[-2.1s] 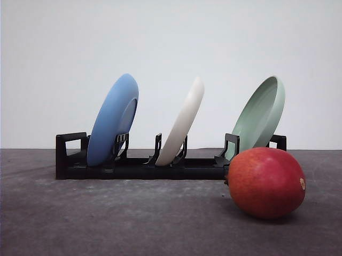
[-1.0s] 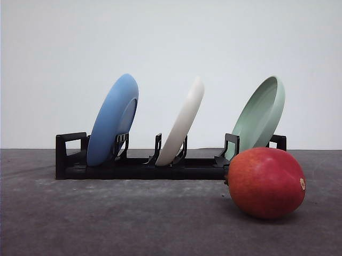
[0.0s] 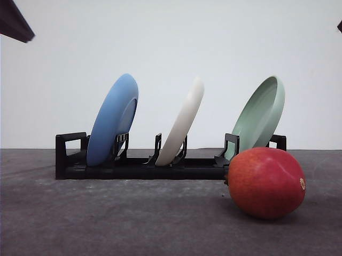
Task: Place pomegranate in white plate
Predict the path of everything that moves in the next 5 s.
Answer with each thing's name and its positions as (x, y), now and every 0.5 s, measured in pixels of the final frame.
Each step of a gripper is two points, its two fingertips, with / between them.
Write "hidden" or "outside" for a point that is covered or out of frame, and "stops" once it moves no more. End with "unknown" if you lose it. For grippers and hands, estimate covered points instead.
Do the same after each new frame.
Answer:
white plate: (180, 122) (180, 122) (180, 122) (180, 122) (180, 122) (180, 118) (177, 92) (168, 66) (143, 38) (110, 102) (122, 173)
robot's left gripper: (34, 40)/(35, 40) (48, 20)/(63, 8) (123, 29)/(139, 23) (183, 78)/(202, 76) (191, 116)/(210, 118) (203, 107)/(204, 107) (197, 65)/(197, 65) (192, 19)/(193, 18) outside (132, 100)/(132, 100) (140, 196)/(140, 197)
robot's right gripper: (336, 24)/(336, 25) (326, 14)/outside (326, 14)/outside (327, 15)/outside (328, 18)/outside stops

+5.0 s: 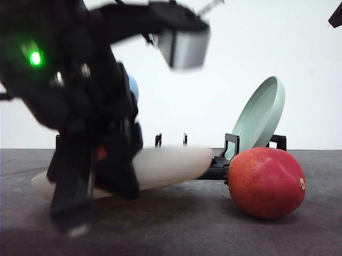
white plate: (122, 173) (124, 192) (124, 203) stops
red pomegranate: (266, 183) (266, 183) (266, 183) (266, 183) (266, 183) (266, 183) (266, 183) (266, 183) (267, 171) (175, 124) (141, 152)
robot's left gripper: (140, 196)/(140, 197) (141, 193)/(142, 229) (139, 129)/(158, 129) (31, 49)/(54, 38) outside/(3, 55) outside outside outside/(2, 82) stops
robot's right gripper: (329, 19)/outside (329, 19)/outside (329, 19)/outside (329, 19)/outside (326, 16)/outside (293, 75)/(323, 94) (241, 132)/(283, 143) (231, 184)/(273, 190) (234, 176)/(269, 182) (139, 119)/(172, 134) (101, 153)/(136, 159)

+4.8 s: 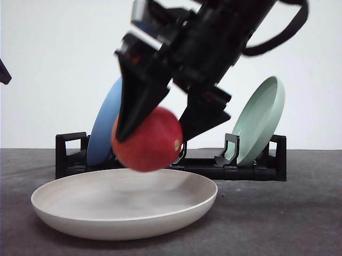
red pomegranate: (147, 139) (134, 168) (131, 175) (128, 175) stops
robot's left gripper: outside/(2, 82) outside/(2, 82) outside/(2, 82) outside/(2, 83) outside/(2, 83) outside/(2, 83) outside outside outside outside outside
robot's right gripper: (116, 139)/(151, 148) (100, 171)/(136, 175) (93, 183)/(138, 186) (120, 97)/(157, 110) (227, 78)/(258, 93) (292, 98)/(327, 109) (313, 105)/(315, 105) (313, 105)/(315, 105) (313, 105)/(315, 105) (313, 105)/(315, 105) (306, 92)/(308, 92)

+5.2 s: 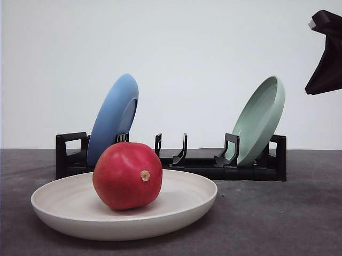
robot's right gripper: (304, 88)/(306, 88) outside outside outside stops

